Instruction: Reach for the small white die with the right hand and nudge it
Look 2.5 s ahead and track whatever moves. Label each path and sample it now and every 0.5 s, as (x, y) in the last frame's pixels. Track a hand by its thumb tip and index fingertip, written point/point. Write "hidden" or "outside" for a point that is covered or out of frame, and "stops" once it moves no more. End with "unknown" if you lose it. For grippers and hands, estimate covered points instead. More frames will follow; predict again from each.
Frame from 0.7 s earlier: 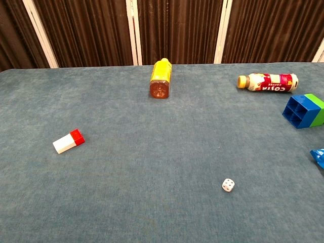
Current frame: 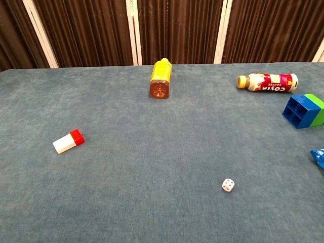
right robot hand: outside (297, 171)/(254, 161) (268, 187)/(228, 182) (265, 184)/(227, 179) (269, 184)/(231, 178) (275, 176)/(238, 170)

